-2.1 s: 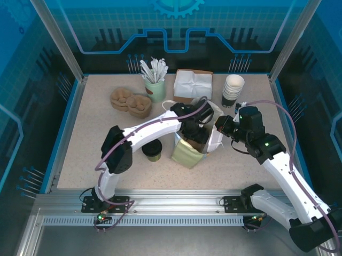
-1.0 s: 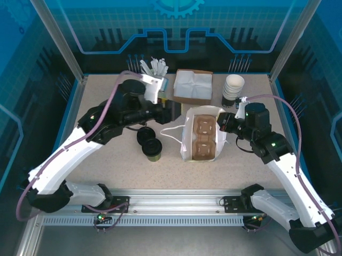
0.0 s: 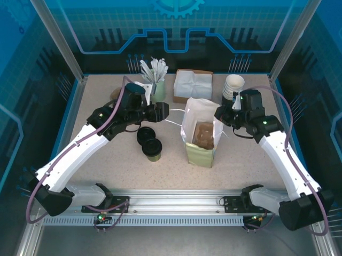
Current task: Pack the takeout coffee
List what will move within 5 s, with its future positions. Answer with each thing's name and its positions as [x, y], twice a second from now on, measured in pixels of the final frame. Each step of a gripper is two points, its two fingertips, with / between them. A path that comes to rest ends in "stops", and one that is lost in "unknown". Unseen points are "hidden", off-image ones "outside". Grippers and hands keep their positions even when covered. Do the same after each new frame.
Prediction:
robot's left gripper: [155, 107]/[167, 108] [152, 113]/[166, 114] [143, 127]/[158, 129] [140, 142]/[157, 145] [141, 144]/[158, 148] [143, 145]/[159, 148] [144, 144]/[159, 147] stops
robot's right gripper: [216, 113]/[216, 114] [221, 106]/[230, 109] [220, 109]/[233, 111] [221, 108]/[236, 110] [220, 110]/[235, 112] [220, 111]/[234, 112] [219, 111]/[234, 113] [219, 112]/[234, 113] [219, 112]/[234, 113] [219, 112]/[234, 113] [221, 109]/[236, 109]

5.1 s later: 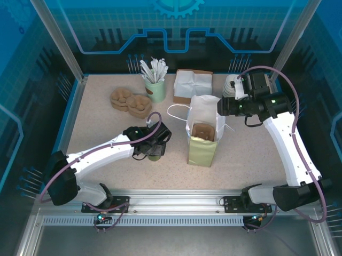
green paper bag with white handles: [205, 131] [205, 131] [205, 131] [205, 131] [203, 129] [199, 127] [190, 130] [186, 133] [186, 134] [186, 134] [183, 133]
brown pulp cup carrier: [202, 142] [202, 142] [202, 142] [202, 142] [201, 140] [198, 137] [190, 137] [186, 140] [186, 141] [186, 142] [182, 140]
green coffee cup with black lid: [152, 150] [156, 142] [158, 125] [158, 118] [163, 115] [168, 113] [173, 112] [179, 117] [185, 122] stops
robot's left gripper: [146, 145]/[160, 148] [148, 137]/[162, 140] [146, 119]/[161, 124] [145, 112]/[160, 118] [151, 108]/[165, 114] [155, 105]/[170, 112] [159, 105]/[173, 112] [170, 110]/[183, 117] [172, 115]/[185, 121] [179, 119]/[191, 126] [178, 115]/[190, 121]
robot's right gripper: [221, 108]/[236, 107] [214, 101]/[227, 95] [208, 98]/[217, 90] [206, 101]/[211, 96] [206, 98]/[206, 98] [201, 96]/[201, 96] [200, 96]/[200, 96] [199, 103]/[199, 103] [198, 104]/[198, 104] [196, 104]/[196, 104] [194, 102]/[194, 102]

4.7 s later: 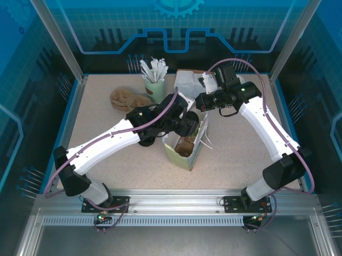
green paper bag with white handles: [186, 134] [181, 132] [179, 131] [179, 131] [179, 130] [178, 128] [180, 127] stops
brown pulp cup carrier: [186, 142] [179, 139] [178, 139] [178, 138] [178, 137] [177, 135] [180, 136] stops
robot's left gripper: [181, 118]/[193, 125] [176, 113]/[189, 120] [176, 114]/[188, 120] [178, 115]/[191, 121] [177, 114]/[190, 119] [175, 114]/[188, 119] [177, 115]/[189, 120] stops
robot's right gripper: [196, 104]/[196, 104] [193, 101]/[193, 101] [192, 99]/[192, 99] [186, 102]/[186, 102] [185, 99]/[185, 99] [189, 98]/[189, 98] [190, 98]/[190, 98] [191, 98]/[191, 98] stops

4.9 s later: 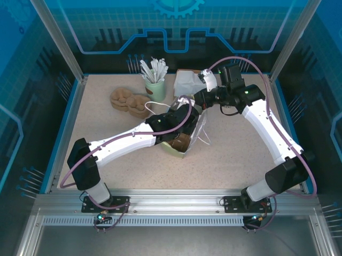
green coffee cup with black lid: [189, 122] [188, 124] [188, 124] [190, 123] [192, 123] [192, 122] [188, 130] [185, 133] stops
robot's left gripper: [179, 116]/[192, 121] [178, 119]/[190, 124] [178, 119]/[190, 124] [178, 119]/[191, 123] [181, 119]/[193, 124] [180, 119]/[192, 124] [178, 126]/[190, 131] [179, 124]/[191, 128] stops
robot's right gripper: [194, 99]/[194, 99] [193, 98]/[193, 98] [193, 98]/[193, 98] [193, 99]/[193, 99] [191, 100]/[191, 100] [190, 100]/[190, 100] [191, 88]/[197, 86] [197, 81]/[205, 80] [211, 91]/[219, 91] [214, 102]/[221, 103] [211, 104]/[218, 107]

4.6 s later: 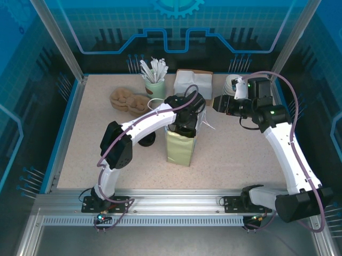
green paper bag with white handles: [185, 130] [185, 130] [184, 130] [184, 129] [186, 127] [187, 126] stops
green coffee cup with black lid: [185, 132] [185, 132] [185, 132] [185, 131] [186, 127] [185, 125] [189, 124] [188, 123] [188, 123] [190, 123] [191, 124]
robot's left gripper: [180, 123]/[192, 126] [179, 122]/[193, 125] [177, 122]/[192, 125] [175, 122]/[192, 125] [173, 121]/[190, 123] [174, 113]/[192, 114] [174, 110]/[192, 111] [165, 92]/[184, 89] [155, 92]/[174, 88] [151, 89]/[170, 85] [139, 76]/[158, 72]
robot's right gripper: [213, 103]/[221, 104] [209, 105]/[216, 108] [205, 108]/[212, 110] [200, 114]/[207, 116] [203, 111]/[204, 111] [205, 112]/[205, 112] [205, 111]/[205, 111] [206, 114]/[206, 114] [204, 113]/[204, 113] [204, 113]/[204, 113] [203, 104]/[211, 106]

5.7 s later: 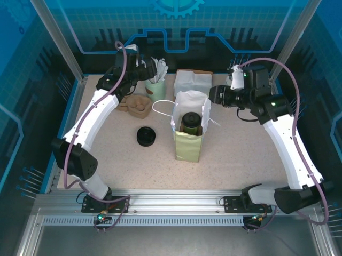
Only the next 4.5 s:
white paper-wrapped straw: [155, 74] [155, 74] [155, 74] [155, 74] [155, 74] [155, 71] [155, 59] [174, 77] [185, 109] [185, 125]
robot's left gripper: [133, 69]/[151, 66] [141, 71]/[155, 69] [148, 73]/[159, 72] [151, 74]/[158, 73] [153, 74]/[158, 73] [152, 68]/[154, 68] [145, 42]/[147, 42] [169, 61]/[171, 62] [183, 100]/[184, 101] [186, 111]/[188, 112]
robot's right gripper: [210, 93]/[220, 94] [217, 102]/[227, 102] [218, 106]/[228, 106] [220, 106]/[230, 106] stops

